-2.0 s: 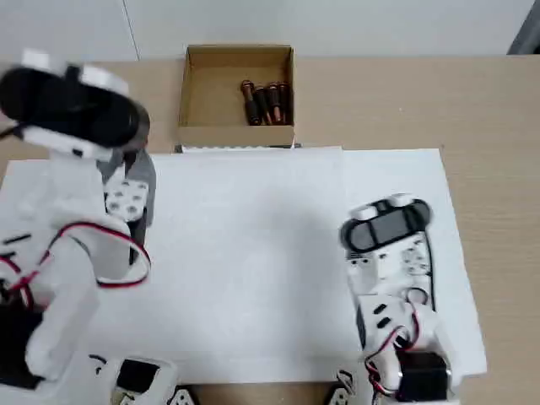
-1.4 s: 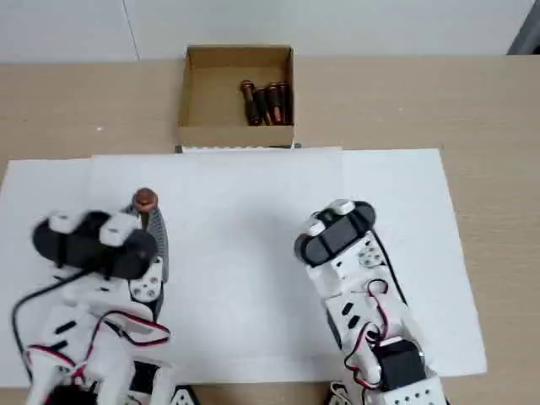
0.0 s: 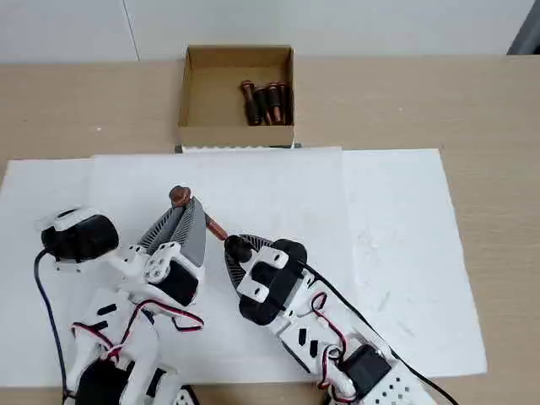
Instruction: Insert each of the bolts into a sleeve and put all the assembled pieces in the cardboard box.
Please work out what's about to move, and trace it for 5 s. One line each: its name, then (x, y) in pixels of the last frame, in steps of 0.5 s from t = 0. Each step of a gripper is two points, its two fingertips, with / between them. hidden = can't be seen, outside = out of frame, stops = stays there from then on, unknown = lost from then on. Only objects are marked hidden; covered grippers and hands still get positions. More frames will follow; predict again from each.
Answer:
copper bolt: (199, 213) (213, 221) (216, 226) (214, 226) (209, 216) (213, 215) (216, 225) (219, 235) (222, 246) (226, 248) (230, 250)
left gripper: (181, 203)/(194, 198) (197, 209)/(211, 205) (200, 212)/(213, 208) (200, 209)/(213, 207) (194, 200)/(208, 198) (197, 199)/(212, 197) (201, 210)/(216, 207) (205, 221)/(220, 218) (209, 232)/(224, 229) (212, 233)/(233, 233) (215, 234)/(243, 237)

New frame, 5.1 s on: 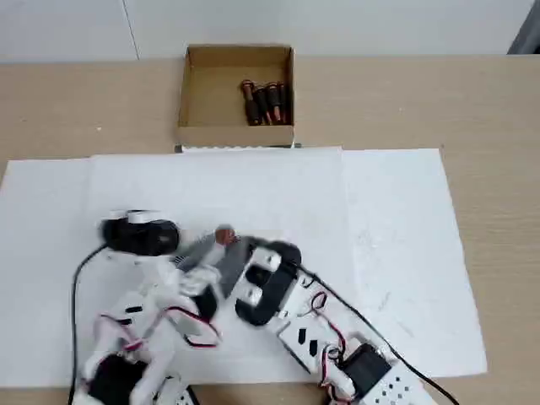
copper bolt: (231, 251) (234, 255) (241, 251) (267, 235) (271, 220) (267, 159) hidden hidden (238, 91) (235, 97) (224, 104)
black sleeve: (237, 255) (236, 256) (242, 251) (268, 234) (272, 221) hidden hidden hidden hidden (237, 106) (227, 111)
left gripper: (215, 234)/(245, 238) (212, 230)/(247, 234) (208, 224)/(213, 226) (173, 219)/(181, 220) (178, 220)/(185, 222) stops
right gripper: (227, 254)/(242, 238) (227, 254)/(242, 238) (233, 249)/(248, 233) (256, 235)/(274, 220) (259, 221)/(277, 205) (258, 168)/(275, 156) (252, 109)/(267, 101) (247, 84)/(262, 77) (242, 88)/(256, 80) (240, 88)/(268, 72) (250, 64)/(279, 48)

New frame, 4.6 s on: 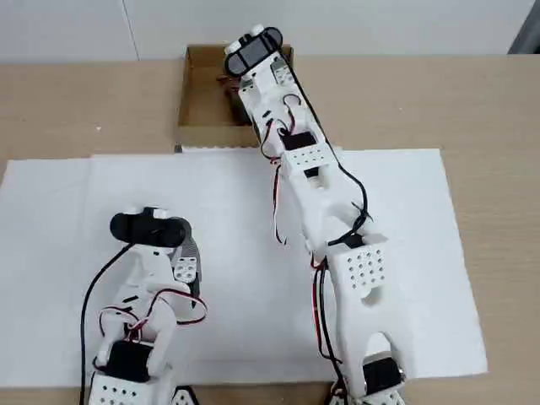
copper bolt: (234, 99) (221, 105) (208, 111) (201, 115) stops
black sleeve: (237, 106) (224, 112) (212, 118) (204, 121) stops
right gripper: (240, 88)/(272, 69) (253, 59)/(281, 43) (266, 29)/(291, 17) (295, 34)/(316, 26) (346, 90)/(363, 86) (397, 145)/(410, 145) (415, 192)/(424, 194) (386, 213)/(393, 214) (364, 221)/(371, 219) (354, 231)/(362, 228) (359, 238)/(366, 236)

